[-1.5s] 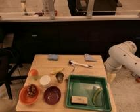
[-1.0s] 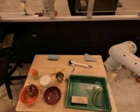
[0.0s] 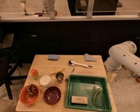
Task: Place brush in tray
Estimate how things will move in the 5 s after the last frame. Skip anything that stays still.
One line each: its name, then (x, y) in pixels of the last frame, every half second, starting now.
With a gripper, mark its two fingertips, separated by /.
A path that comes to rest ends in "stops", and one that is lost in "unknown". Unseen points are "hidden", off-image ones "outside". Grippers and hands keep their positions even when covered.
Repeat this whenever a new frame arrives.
robot's right gripper: (108, 81)/(104, 65) (108, 81)/(104, 65) (103, 77)/(100, 62) (99, 74)/(98, 60) (96, 68)/(97, 55) (93, 67)/(94, 55) (93, 67)/(94, 55) (93, 69)/(95, 56) (90, 68)/(92, 56) (86, 68)/(88, 57) (84, 69)/(85, 58)

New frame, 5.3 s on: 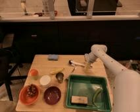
white dish brush with black bristles: (80, 64) (80, 64) (80, 64) (81, 64) (82, 63) (83, 60) (84, 59) (83, 64) (82, 70) (81, 71) (81, 73)
robot's right gripper: (84, 69)/(85, 59) (84, 69)/(85, 62) (85, 66)/(85, 65) (86, 64)/(86, 64) (87, 62)/(87, 61) (89, 60)/(89, 59) (90, 60)/(90, 59) (91, 64)/(91, 63) (90, 70)/(90, 69) (89, 71)/(89, 70) (89, 71)/(89, 70)

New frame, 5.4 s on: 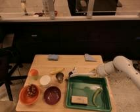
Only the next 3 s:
white dish brush with black bristles: (81, 75) (81, 76) (83, 78) (84, 80) (84, 82) (84, 84) (84, 85)
robot's right gripper: (89, 74)/(89, 73) (89, 76)/(89, 75) (90, 78)/(90, 77) (91, 81)/(91, 80) (91, 82)/(91, 80) (92, 87)/(90, 75) (94, 88)/(90, 73)

